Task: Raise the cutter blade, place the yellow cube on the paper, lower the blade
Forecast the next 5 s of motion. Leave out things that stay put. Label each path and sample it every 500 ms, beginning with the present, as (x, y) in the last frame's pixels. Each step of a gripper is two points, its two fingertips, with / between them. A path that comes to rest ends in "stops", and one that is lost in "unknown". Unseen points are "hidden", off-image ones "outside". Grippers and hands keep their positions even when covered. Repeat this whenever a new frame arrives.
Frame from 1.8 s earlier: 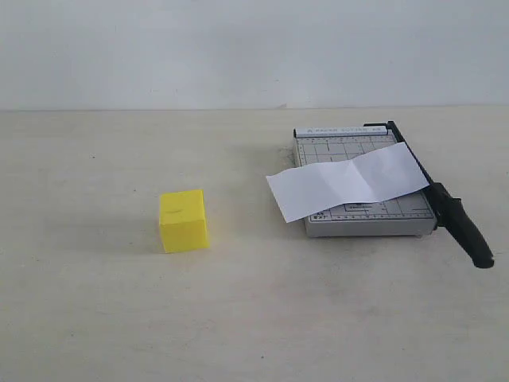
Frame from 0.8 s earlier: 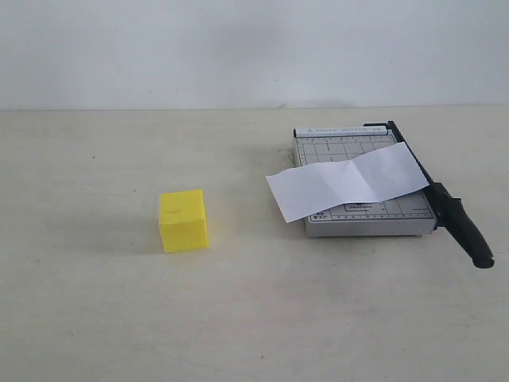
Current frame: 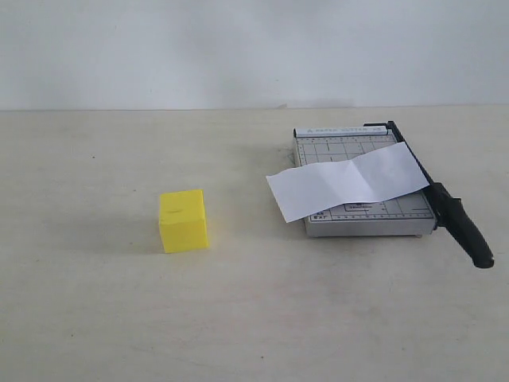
black cutter blade with handle: (450, 207) (450, 207) (450, 207) (450, 207) (450, 207) (450, 207) (453, 196) (454, 162) stops
robot's right gripper: outside (465, 176)/outside (450, 215)/(502, 210) (433, 235)/(480, 225) (445, 235)/(494, 223) (444, 246)/(486, 235) (455, 227)/(475, 223) (458, 162)/(496, 153) (483, 45)/(488, 44) outside outside

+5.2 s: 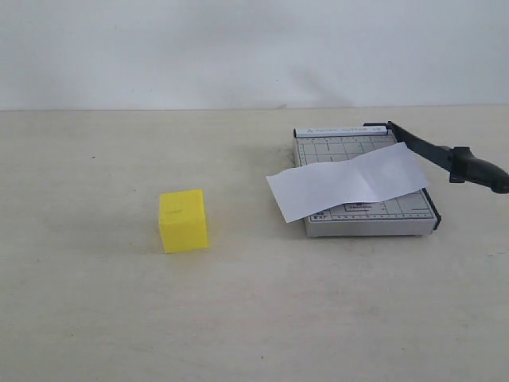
robot's left gripper: outside outside outside outside (50, 30)/(54, 35) (213, 102)/(215, 106) (287, 138)/(288, 141) (304, 139)/(305, 142) (295, 160)/(296, 163) (285, 139)/(287, 142) (279, 150)/(280, 152)

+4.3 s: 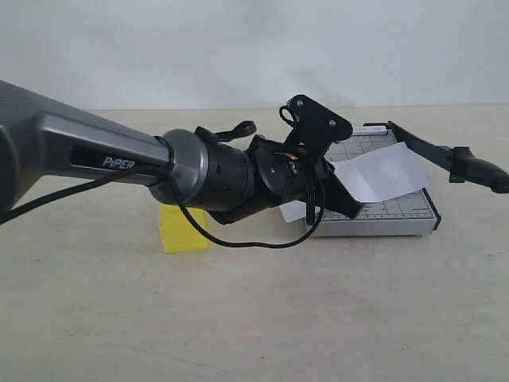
robot's left gripper: (286, 150)/(288, 153) (280, 142)/(281, 145) (279, 152)/(280, 155) (283, 155)/(284, 157) (297, 163)/(298, 166) (307, 158)/(308, 160) (303, 150)/(304, 153) (272, 166)/(273, 169) (273, 146)/(274, 149) (281, 155)/(282, 158) (293, 147)/(294, 150)

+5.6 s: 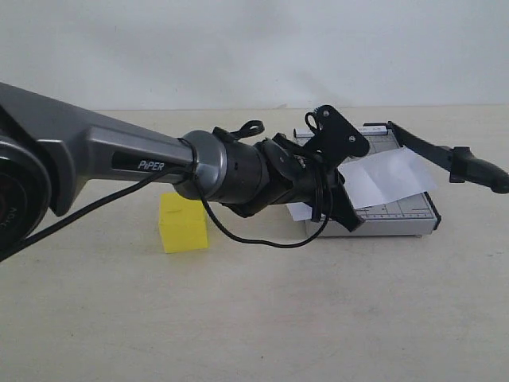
robot's left gripper: (297, 157)/(297, 160) (308, 155)/(309, 157) (310, 146)/(310, 149) (286, 147)/(287, 150) (142, 66)/(164, 95) (90, 69)/(147, 101) (110, 143)/(156, 174) (104, 172)/(150, 203) (138, 158)/(183, 185) (123, 145)/(178, 176) (124, 172)/(178, 204)

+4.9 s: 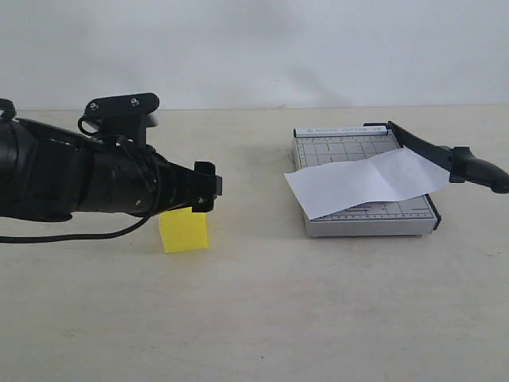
yellow cube: (183, 221) (183, 221) (183, 221) (183, 221) (183, 221) (185, 220) (216, 192) (290, 165) (335, 157) (348, 155) (362, 154)
robot's left gripper: (122, 165)/(177, 197) (130, 187)/(183, 217) (133, 176)/(186, 206) (129, 180)/(180, 208) (134, 191)/(184, 219) (134, 191)/(184, 219) (157, 193)/(194, 214) (239, 109)/(273, 136) (295, 103)/(327, 133) (303, 99)/(334, 129) (307, 105)/(336, 135)

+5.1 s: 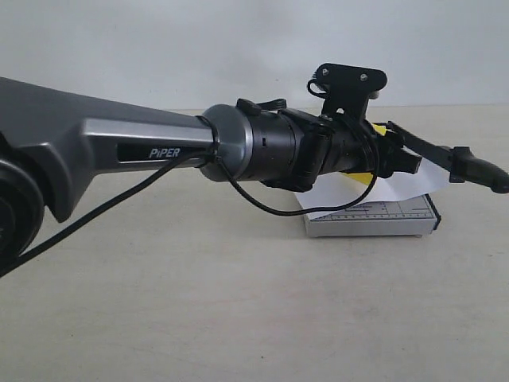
yellow cube: (362, 155) (356, 158) (353, 161) (356, 165) stops
robot's left gripper: (308, 105)/(337, 135) (302, 109)/(330, 139) (301, 117)/(329, 146) (305, 117)/(332, 147) (301, 87)/(332, 119) (250, 12)/(287, 57) outside/(132, 35) outside outside outside outside

